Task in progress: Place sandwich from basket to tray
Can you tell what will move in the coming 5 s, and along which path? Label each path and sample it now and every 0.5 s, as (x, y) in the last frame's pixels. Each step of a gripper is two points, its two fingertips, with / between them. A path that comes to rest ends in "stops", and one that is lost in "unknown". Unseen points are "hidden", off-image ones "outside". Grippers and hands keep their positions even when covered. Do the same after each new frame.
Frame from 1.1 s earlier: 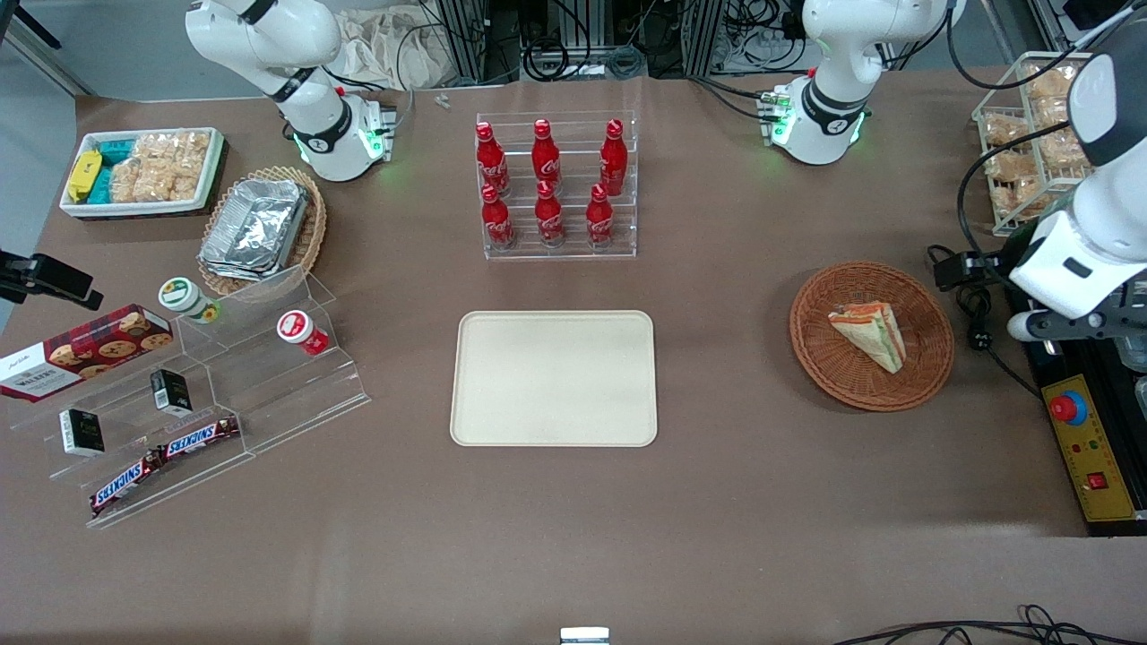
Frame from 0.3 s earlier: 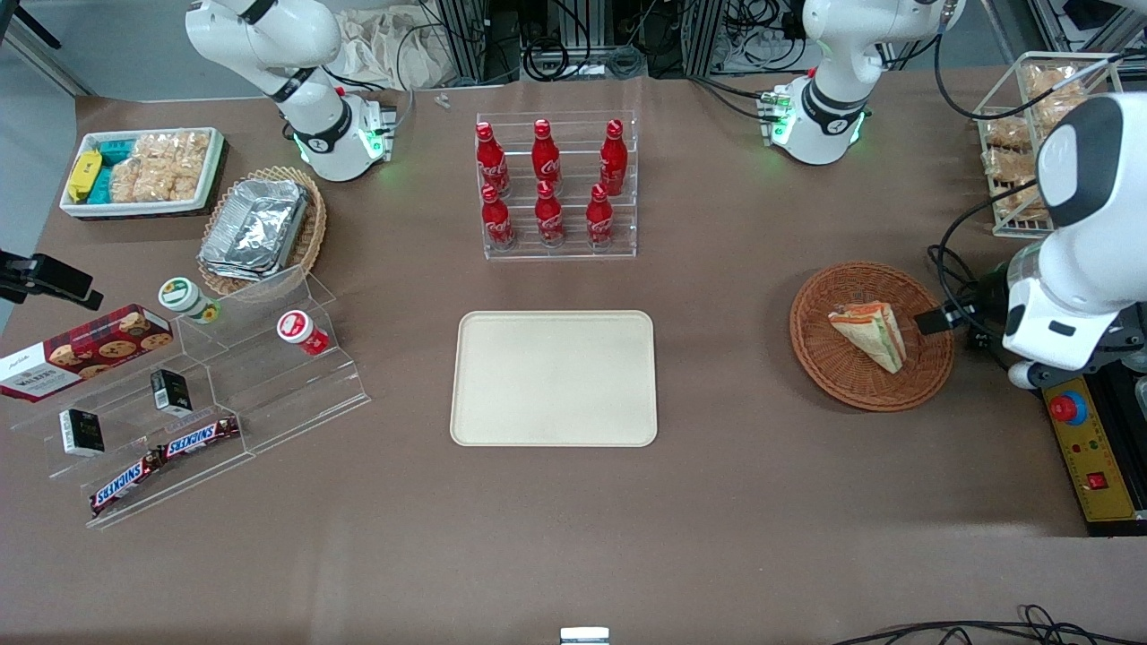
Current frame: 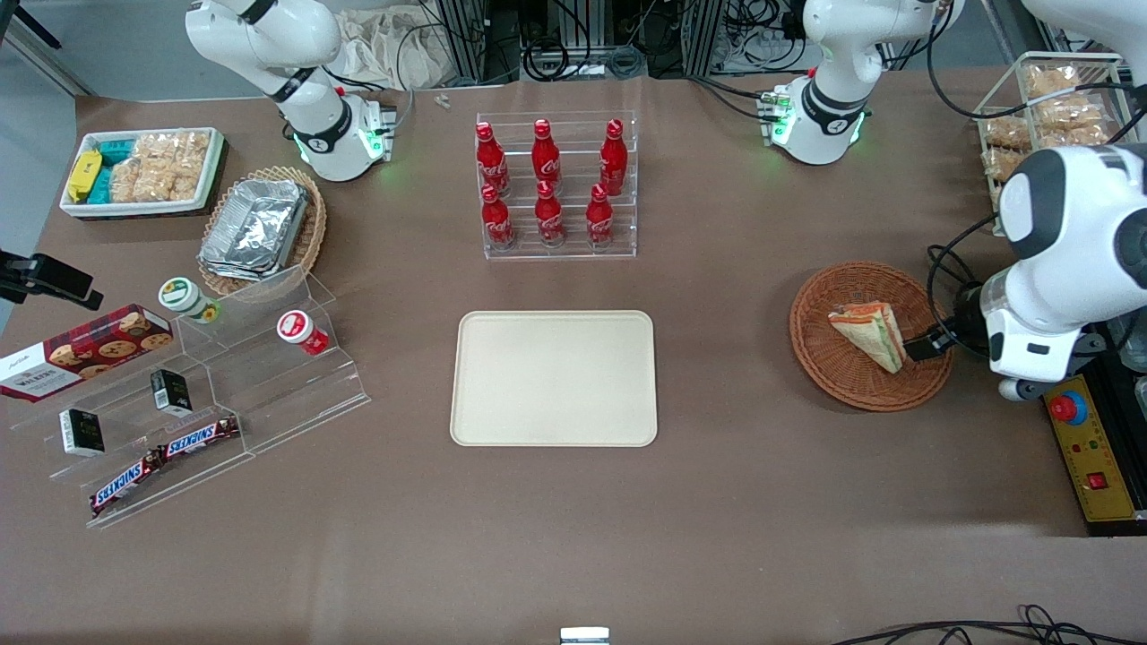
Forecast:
gripper: (916, 356)/(960, 324) (892, 346)/(927, 312) (881, 343)/(912, 307) (872, 343)/(901, 308) (867, 345)/(892, 314) (878, 342)/(887, 330) (887, 338)/(895, 330) (754, 337)/(765, 332) (634, 367)/(644, 365) (615, 366)/(624, 365) (604, 377)/(645, 372)

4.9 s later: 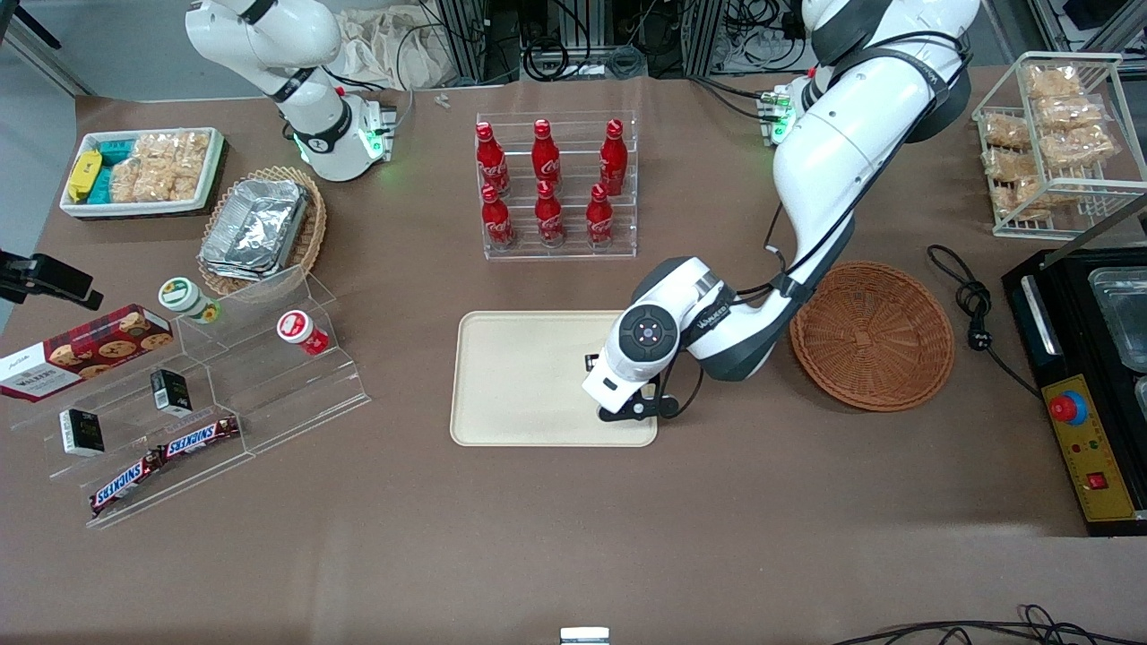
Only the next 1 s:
gripper: (607, 374)/(641, 369) (669, 393)/(724, 378) (780, 333)/(841, 320)

